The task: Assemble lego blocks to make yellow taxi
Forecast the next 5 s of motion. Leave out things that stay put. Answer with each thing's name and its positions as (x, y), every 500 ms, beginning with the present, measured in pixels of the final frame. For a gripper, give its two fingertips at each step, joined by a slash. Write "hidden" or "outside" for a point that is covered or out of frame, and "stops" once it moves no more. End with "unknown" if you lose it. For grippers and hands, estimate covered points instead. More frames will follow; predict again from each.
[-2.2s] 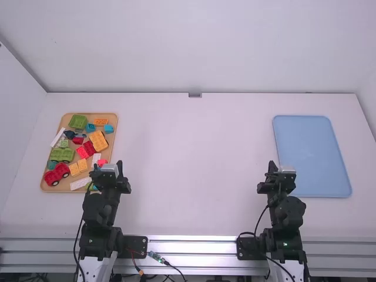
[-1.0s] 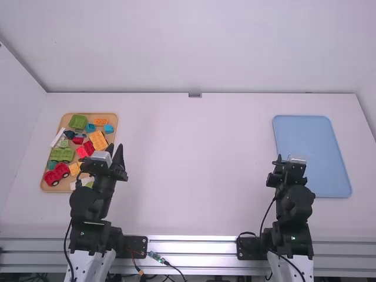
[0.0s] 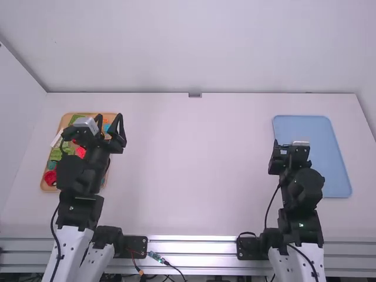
robot's left gripper: (102, 116)/(120, 115) (105, 105)/(130, 102) (102, 111)/(126, 102) (81, 112)/(104, 99) (88, 112)/(109, 100) (89, 119)/(109, 106) (88, 132)/(110, 121) (82, 144)/(103, 133) (82, 142)/(103, 132) (85, 142)/(105, 131) (91, 146)/(106, 137)
robot's right gripper: (276, 140)/(292, 140) (276, 128)/(297, 128) (275, 108)/(306, 107) (270, 94)/(303, 93) (262, 102)/(291, 101) (259, 108)/(286, 106) stops

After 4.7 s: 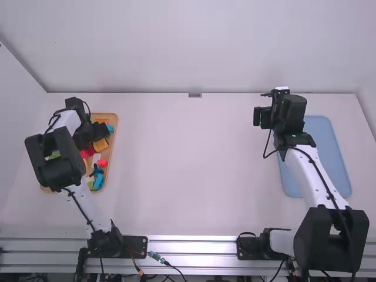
yellow wheeled car base: (99, 140) (99, 141) (100, 141) (101, 142) (102, 143) (102, 143) (102, 144) (101, 140) (135, 128) (175, 153) (185, 174)
robot's left gripper: (88, 147)/(108, 137) (88, 147)/(108, 137) (94, 141)/(113, 132) (94, 146)/(111, 136) (92, 149)/(108, 140) (95, 151)/(111, 142) (97, 152)/(110, 143) (98, 150)/(109, 144) (115, 125)/(128, 125) (176, 157)/(179, 169) (177, 169)/(177, 184)

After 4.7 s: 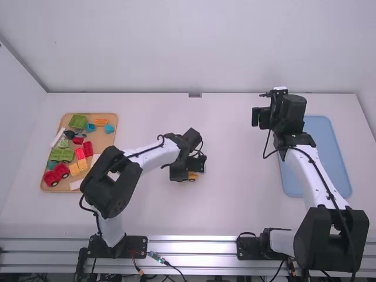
robot's left gripper: (180, 166)/(180, 179) (178, 165)/(178, 187) (172, 134)/(176, 158) (87, 126)/(113, 126) (63, 163)/(84, 147) (61, 172)/(79, 157) (65, 172)/(80, 161) (61, 175)/(74, 164) stops

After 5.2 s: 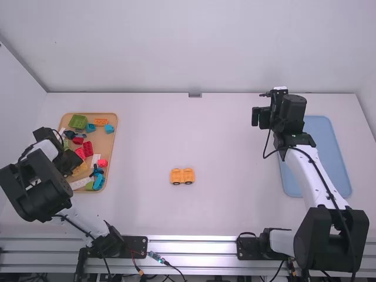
robot's left gripper: (64, 177)/(77, 166) (63, 176)/(76, 166) (65, 175)/(78, 165) (71, 173)/(85, 162) (74, 173)/(88, 160) (71, 169)/(83, 159) (68, 172)/(80, 161) (70, 174)/(82, 163) (74, 175)/(85, 165) (75, 174)/(83, 166) (76, 172)/(82, 167)

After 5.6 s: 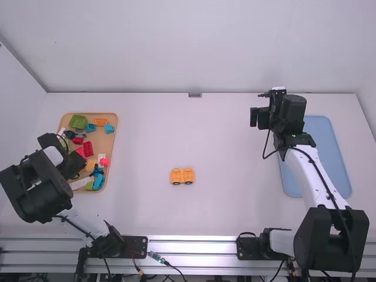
yellow sloped brick: hidden (86, 133) (147, 130) (169, 133) (185, 135) (184, 133) (184, 133) (185, 134) (185, 135) (196, 126) (203, 136)
robot's left gripper: (77, 172)/(82, 167) (84, 140)/(90, 137) (146, 131)/(151, 134) (178, 134)/(179, 140) (187, 136)/(188, 142) (187, 134)/(188, 140) (187, 134)/(188, 140) (187, 135)/(188, 140) (186, 128)/(189, 148) (175, 129)/(180, 145) (155, 130)/(163, 139)
robot's right gripper: (252, 108)/(278, 105) (235, 111)/(258, 105) (208, 125)/(217, 108) (198, 140)/(194, 120) (187, 142)/(185, 126) (187, 139)/(185, 128) (186, 137)/(185, 130) (186, 137)/(185, 131) (186, 137)/(185, 131) (195, 127)/(195, 122) (204, 124)/(207, 121)

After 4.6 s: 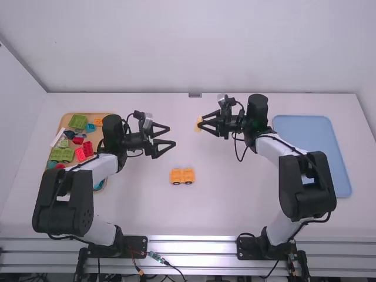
yellow sloped brick: (199, 124) (204, 139) hidden hidden hidden hidden hidden (222, 174) (219, 173) stops
robot's left gripper: (170, 128)/(176, 143) (153, 130)/(163, 138) (144, 124)/(155, 140) (144, 124)/(154, 141) (144, 121)/(154, 139) (144, 117)/(154, 136) (140, 110)/(153, 128) stops
robot's right gripper: (198, 125)/(199, 120) (203, 126)/(206, 122) (210, 157)/(210, 150) (220, 179)/(218, 172) (213, 168)/(213, 162) (208, 168)/(211, 162) (208, 168)/(214, 167) (225, 172)/(230, 177) (219, 163)/(222, 168) (214, 163)/(217, 169) (217, 169)/(220, 174)

